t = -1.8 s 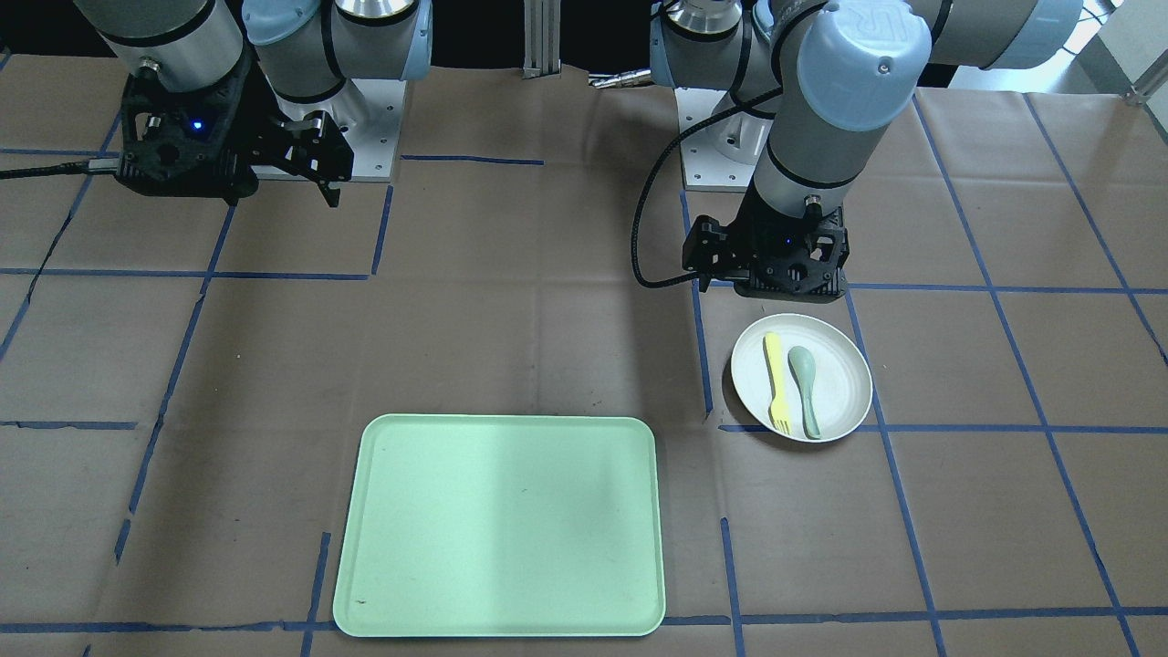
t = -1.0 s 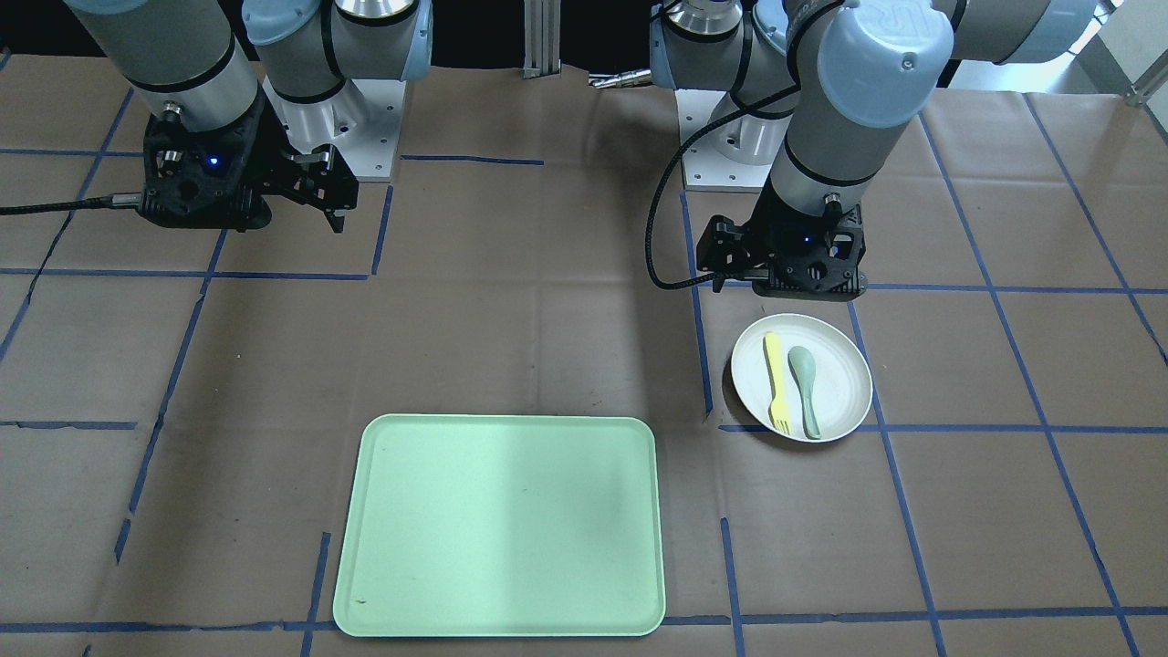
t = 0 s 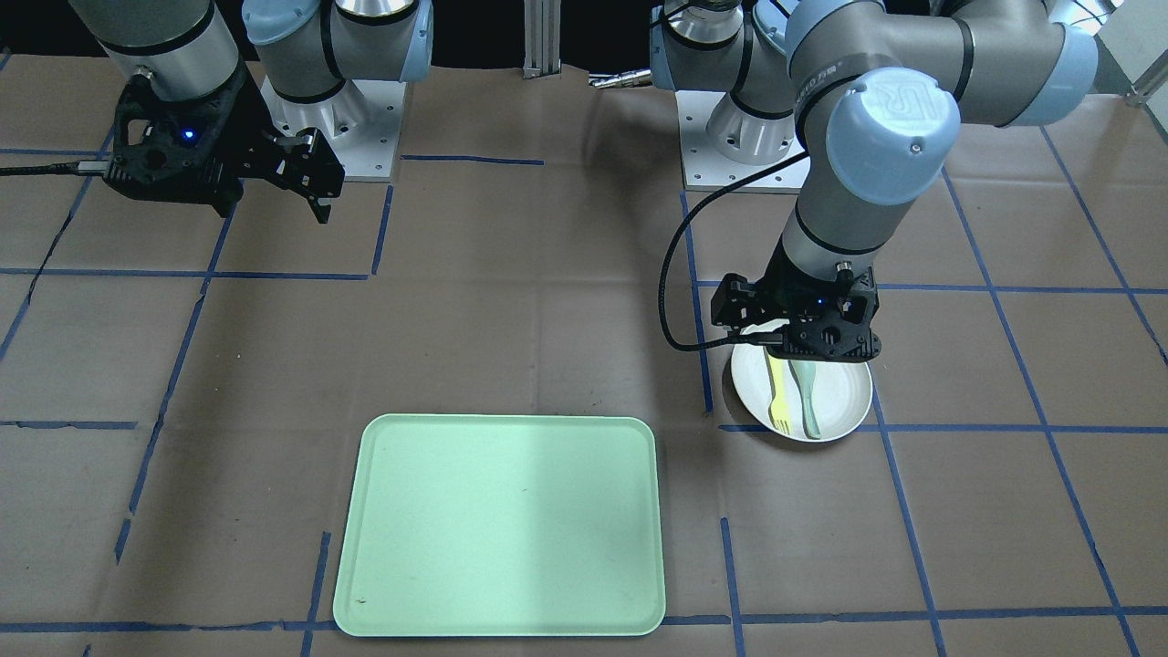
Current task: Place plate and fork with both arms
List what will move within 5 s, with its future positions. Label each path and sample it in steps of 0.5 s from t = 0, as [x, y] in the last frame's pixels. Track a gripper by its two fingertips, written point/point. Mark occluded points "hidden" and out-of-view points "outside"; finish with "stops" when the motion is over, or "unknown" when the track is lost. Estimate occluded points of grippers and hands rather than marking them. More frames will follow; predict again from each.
white round plate: [801, 378] [801, 378] [801, 378] [801, 378] [801, 378] [801, 378] [801, 378] [798, 378] [780, 389] [754, 407] [623, 464]
yellow plastic fork: [776, 381] [776, 381] [776, 381] [776, 381] [776, 381] [776, 381] [776, 381] [773, 383] [757, 395] [734, 414] [605, 471]
grey-green spoon: [805, 389] [805, 389] [805, 389] [805, 389] [805, 389] [805, 389] [805, 389] [802, 389] [785, 400] [759, 418] [629, 475]
robot's left gripper: [812, 339]/[733, 335] [838, 365]/[762, 365] [888, 370]/[820, 368] [914, 371]/[854, 372] [909, 371]/[855, 373] [884, 377]/[837, 376] [871, 378]/[839, 377] [863, 377]/[850, 377] [858, 377]/[856, 377] [822, 399]/[820, 399] [708, 457]/[706, 457]

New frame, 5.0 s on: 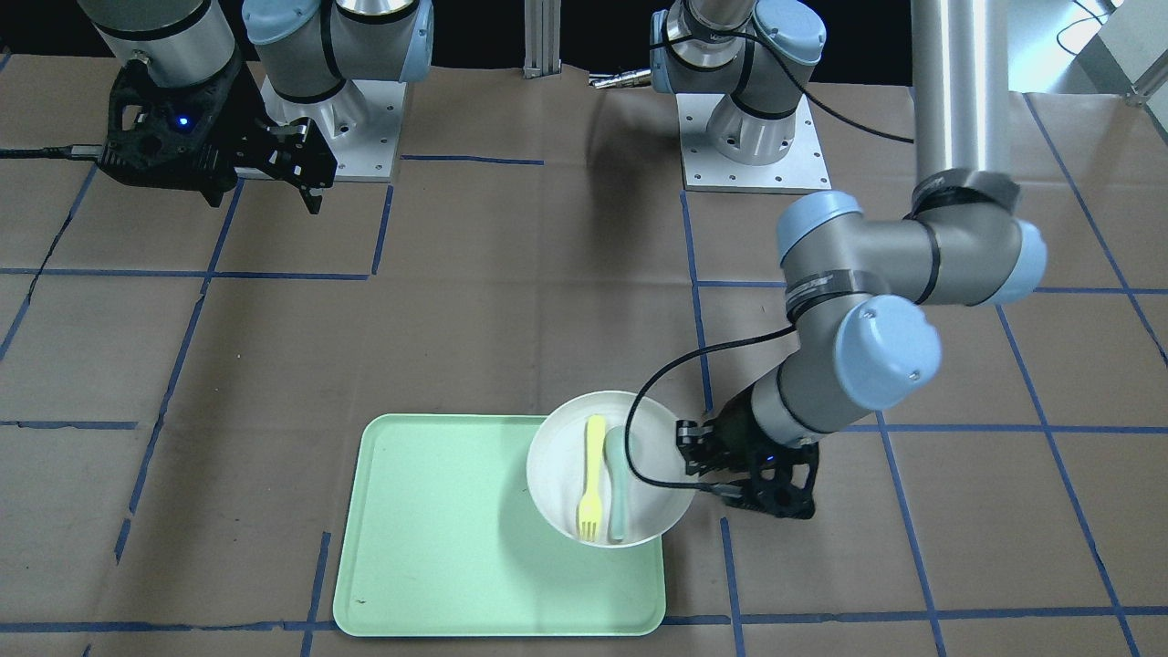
white round plate: [611, 469] [573, 494] [535, 519] [507, 537] stops
yellow plastic fork: [593, 476] [555, 502] [517, 527] [489, 546] stops
grey-green spoon: [617, 480] [582, 502] [547, 524] [522, 540] stops
robot's left gripper: [695, 465]/[692, 464] [598, 526]/[595, 525] [609, 520]/[582, 518] [691, 443]/[614, 438] [762, 284]/[674, 273] [783, 184]/[692, 172] [777, 190]/[688, 179] [784, 200]/[698, 191] [812, 206]/[725, 201] [831, 205]/[743, 203] [828, 202]/[741, 201]
robot's right gripper: [316, 208]/[226, 201] [322, 211]/[234, 204] [323, 211]/[234, 204] [322, 213]/[233, 206] [321, 245]/[231, 239] [349, 321]/[258, 318] [418, 386]/[328, 391] [486, 435]/[404, 442] [508, 502]/[432, 508] [491, 527]/[457, 530] [497, 524]/[464, 526]

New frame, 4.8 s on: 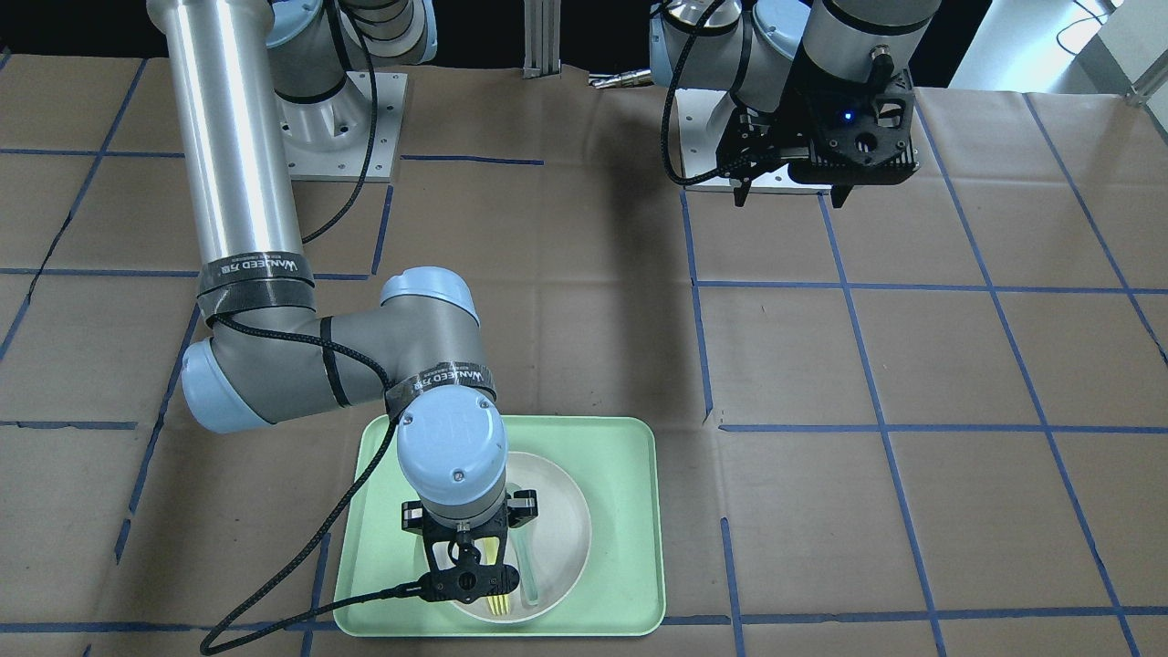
yellow plastic fork: [489, 546] [489, 546] [489, 546] [489, 546] [489, 546] [489, 546] [484, 544] [464, 540] [429, 538] [386, 537] [364, 536]
robot's right gripper: [493, 525]/[458, 528] [502, 521]/[470, 524] [502, 522]/[470, 525] [498, 523]/[471, 526] [494, 525]/[475, 527] [493, 526]/[479, 527] [494, 517]/[479, 518] [486, 500]/[471, 500] [424, 487]/[408, 486] [383, 489]/[368, 487] [385, 509]/[385, 509]

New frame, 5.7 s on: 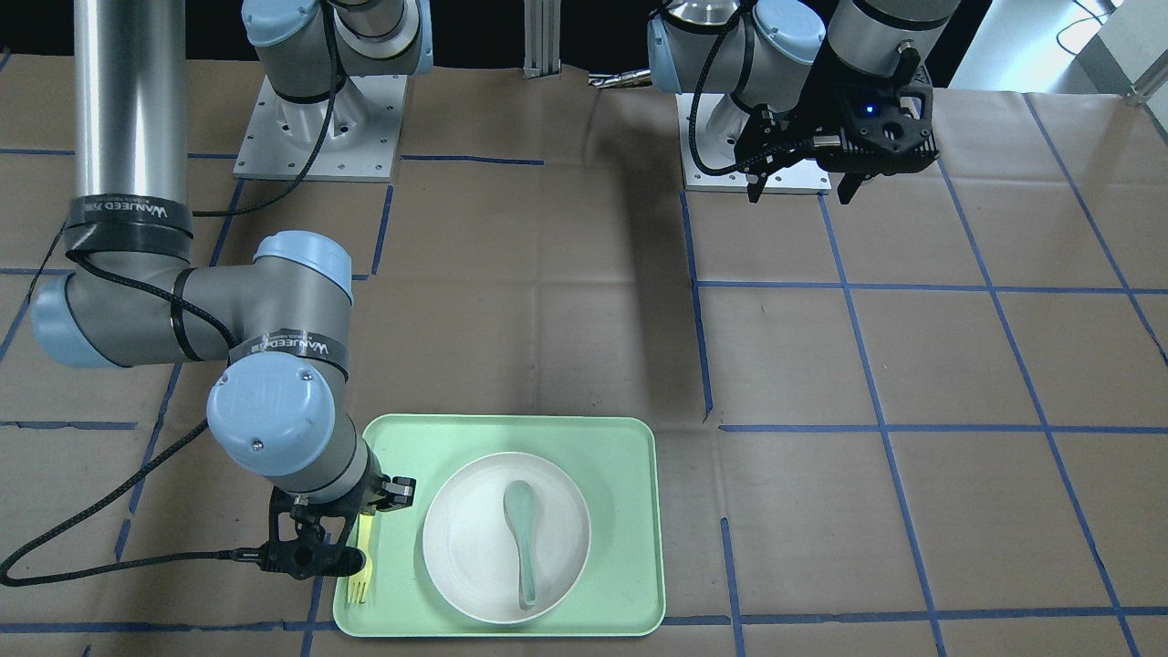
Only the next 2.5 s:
robot's right gripper: [373, 506]/[372, 506] [359, 432]/[321, 430] [322, 304]/[228, 301] [309, 221]/[216, 220] [324, 214]/[235, 213] [325, 213]/[236, 213]

